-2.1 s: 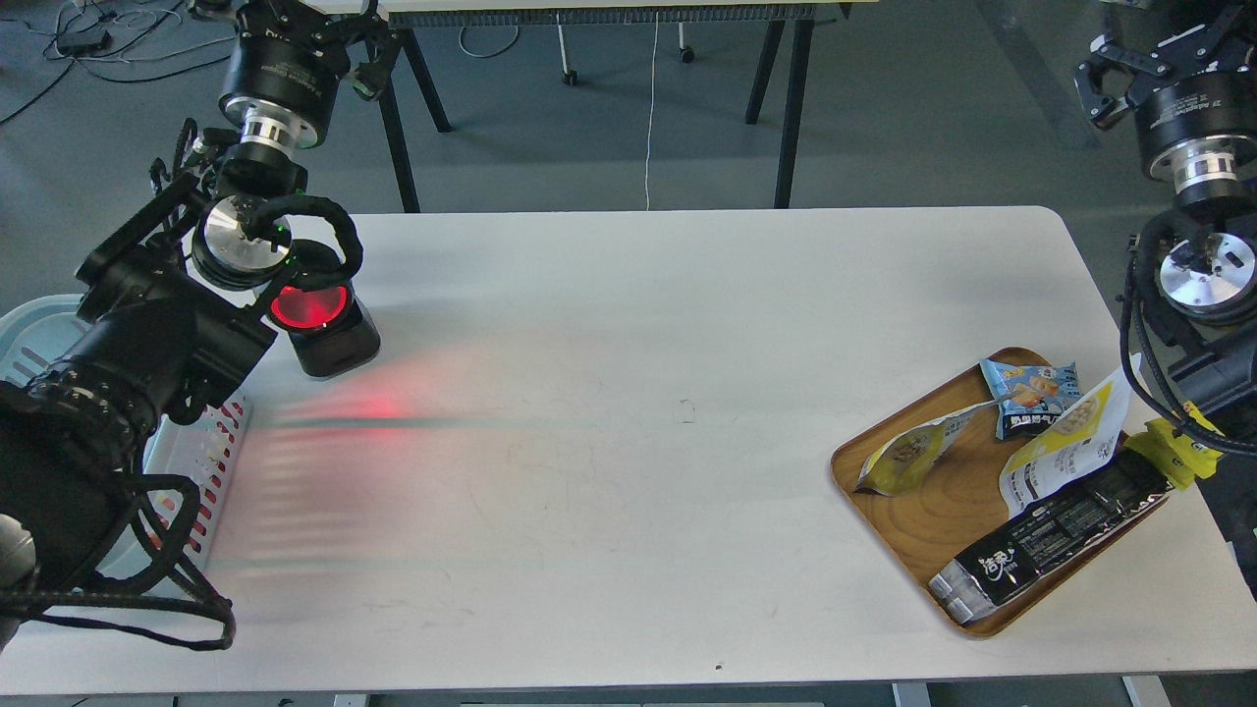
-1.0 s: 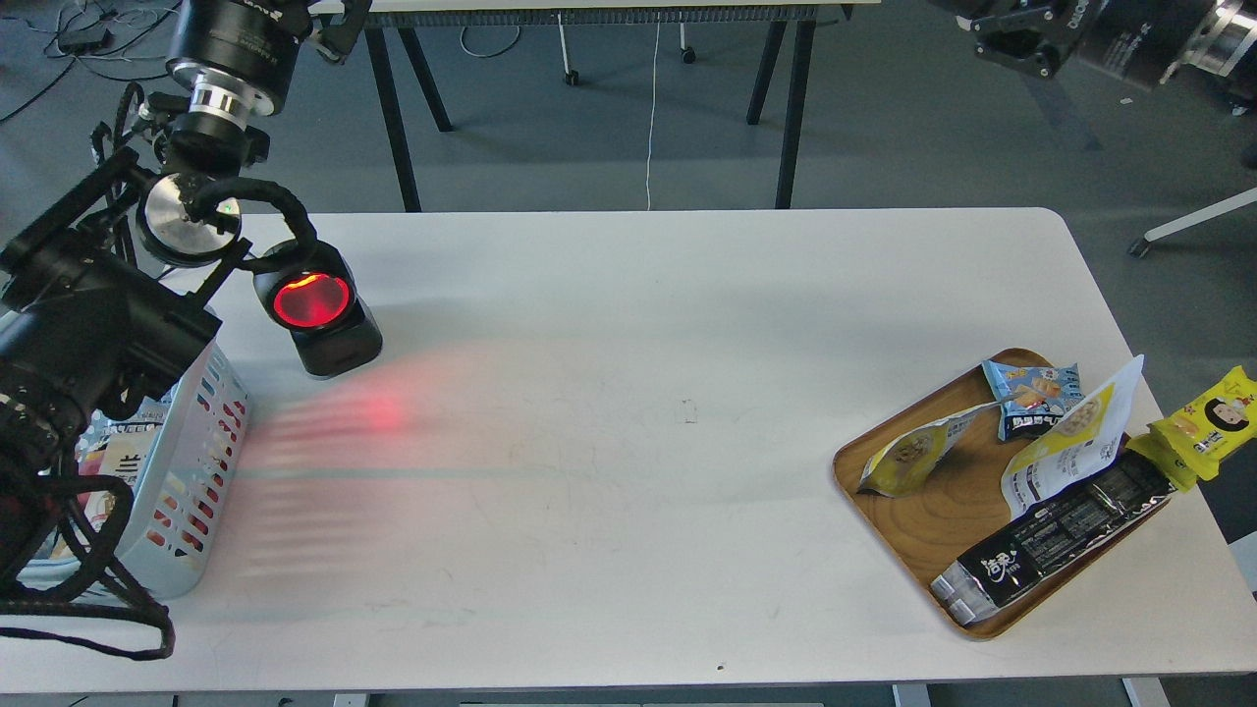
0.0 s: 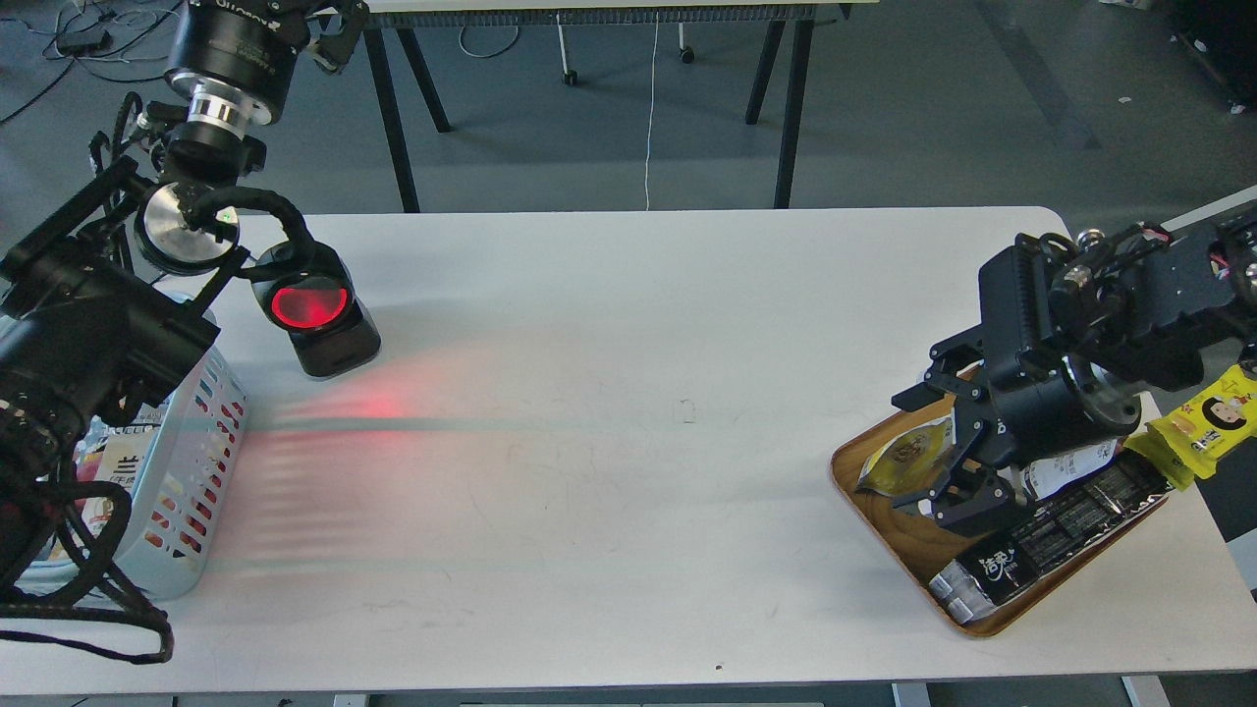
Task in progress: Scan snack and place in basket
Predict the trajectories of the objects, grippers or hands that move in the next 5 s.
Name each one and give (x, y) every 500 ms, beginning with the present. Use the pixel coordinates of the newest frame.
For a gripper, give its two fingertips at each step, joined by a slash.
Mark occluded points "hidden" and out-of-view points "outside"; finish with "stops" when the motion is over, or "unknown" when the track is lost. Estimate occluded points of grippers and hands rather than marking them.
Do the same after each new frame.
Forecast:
yellow and white snack pouch: (917, 452) (917, 452) (918, 452) (900, 428) (819, 364) (680, 370) (583, 378) (580, 385) (585, 405) (593, 428) (595, 454)
robot's right gripper: (891, 494)/(895, 402) (957, 492)/(956, 413) (945, 436)/(944, 394) (944, 410)/(944, 410) (849, 317)/(849, 317) (695, 331)/(695, 331) (605, 358)/(605, 358) (612, 362)/(612, 362) (614, 375)/(614, 375) (613, 372)/(613, 370) (536, 356)/(546, 319)

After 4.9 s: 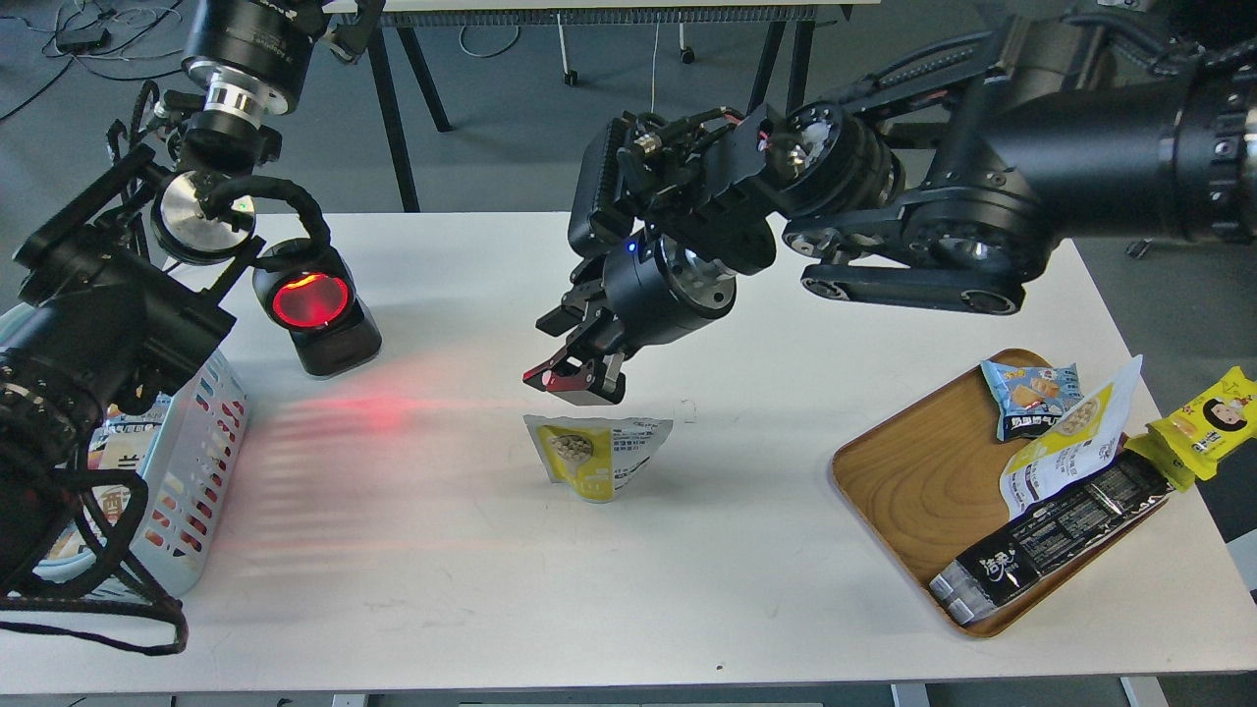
yellow and white snack pouch: (595, 454) (595, 454) (595, 454) (595, 454) (595, 454) (595, 454) (595, 454) (597, 454) (600, 455) (493, 373) (402, 335)
robot's left gripper: outside outside outside outside (702, 327)/(673, 258) (638, 455)/(622, 393) (616, 445)/(606, 409) (609, 432)/(607, 424) (606, 423)/(606, 423) (478, 338)/(478, 338) (402, 306)/(402, 306)
robot's right gripper: (541, 362)/(546, 337) (556, 177)/(602, 134) outside outside outside/(1040, 32) outside/(1027, 53) outside/(1024, 57) outside/(1028, 55) outside/(1036, 52) outside/(1046, 43) outside/(1057, 33)

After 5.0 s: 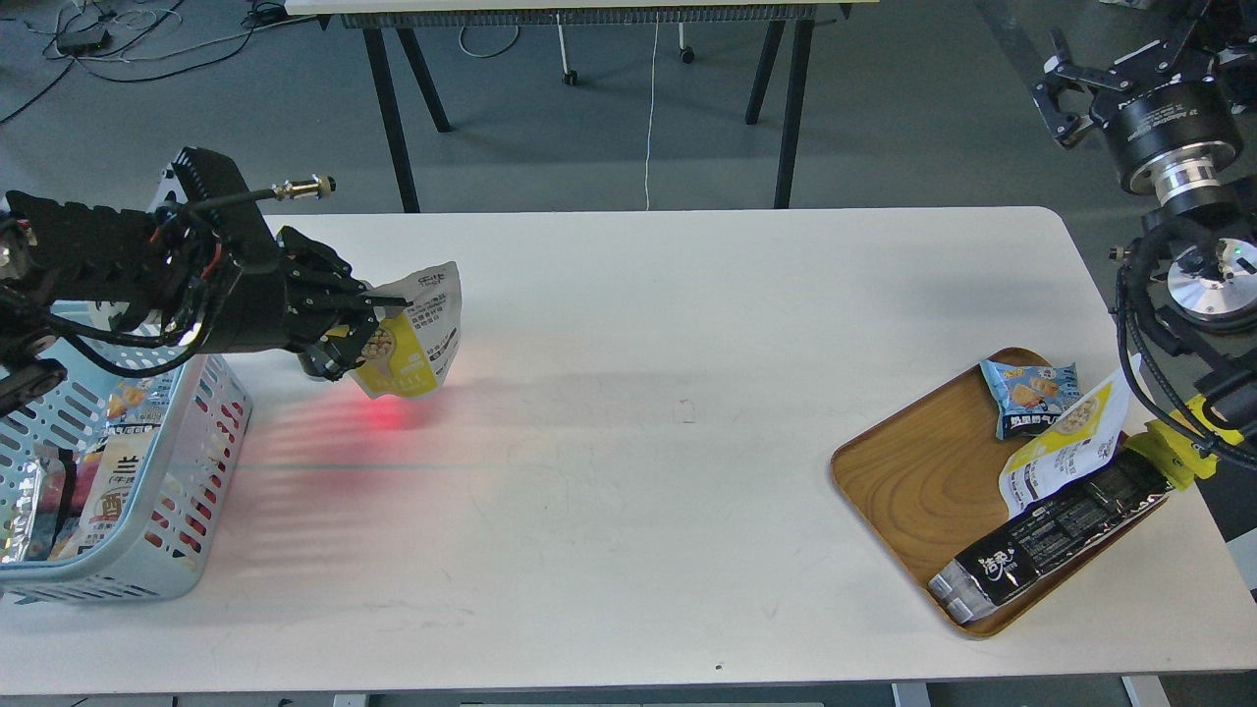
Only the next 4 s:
yellow and white snack pouch: (401, 334) (387, 348) (385, 346) (358, 316) (143, 207) (36, 274) (86, 415) stops
robot's left gripper: (402, 307)/(402, 307) (382, 315)/(382, 315) (380, 314)/(380, 314) (339, 279)/(339, 279) (119, 176)/(119, 176) (11, 255)/(11, 255) (36, 251)/(26, 245) outside outside
robot's right gripper: outside/(1059, 32) outside/(1074, 29) outside/(1074, 31) outside/(1075, 30) outside/(1089, 27) outside/(1091, 27) outside/(1089, 28) outside outside

